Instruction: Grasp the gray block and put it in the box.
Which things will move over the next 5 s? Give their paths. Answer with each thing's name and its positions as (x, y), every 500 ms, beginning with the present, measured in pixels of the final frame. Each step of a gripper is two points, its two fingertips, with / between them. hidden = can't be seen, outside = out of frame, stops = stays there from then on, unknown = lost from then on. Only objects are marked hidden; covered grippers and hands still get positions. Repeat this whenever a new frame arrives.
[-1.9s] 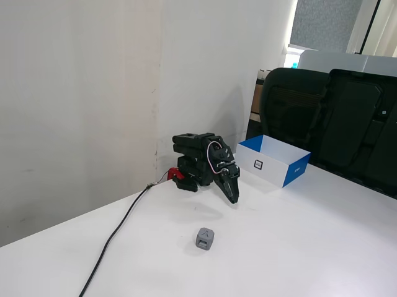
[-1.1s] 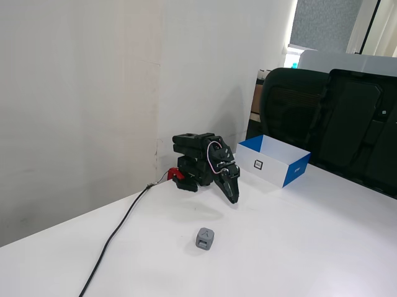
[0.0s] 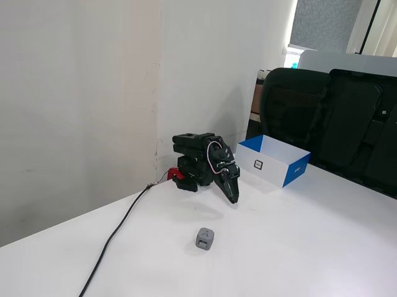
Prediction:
black robot gripper: (233, 203)/(236, 202) (234, 203)/(237, 202) (234, 200)/(237, 199) (230, 195)/(234, 194) (227, 190)/(230, 189) (218, 194)/(223, 194) (209, 204)/(212, 206) (200, 214)/(206, 218) (205, 213)/(215, 217) (202, 220)/(218, 228) (202, 222)/(222, 232)

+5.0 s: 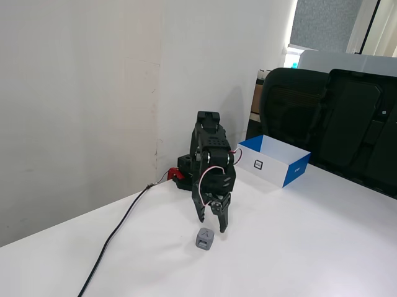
gray block: (205, 239) (205, 239) (205, 239) (205, 239) (204, 239) (208, 240) (230, 233) (266, 212) (293, 190) (308, 163) (298, 144)
black robot gripper: (202, 222)/(222, 232) (202, 227)/(221, 238) (199, 228)/(219, 240) (198, 231)/(217, 242) (198, 232)/(215, 242) (203, 234)/(218, 243) (224, 227)/(240, 235) (258, 207)/(275, 213) (284, 187)/(302, 189) (300, 163)/(315, 161) (291, 145)/(304, 141)

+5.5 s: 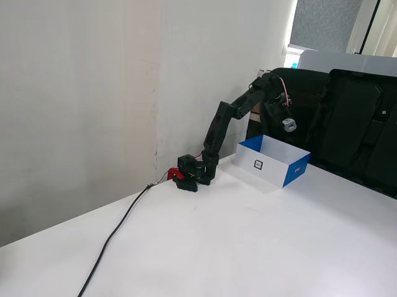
gray block: (289, 125) (269, 147) hidden hidden hidden hidden hidden hidden hidden hidden hidden
black robot gripper: (282, 127)/(293, 121) (265, 140)/(273, 136) (265, 143)/(270, 141) (282, 143)/(286, 143) (275, 161)/(279, 160) (256, 184)/(259, 183) (241, 199)/(245, 198) (237, 201)/(240, 200) (233, 203)/(236, 202) stops

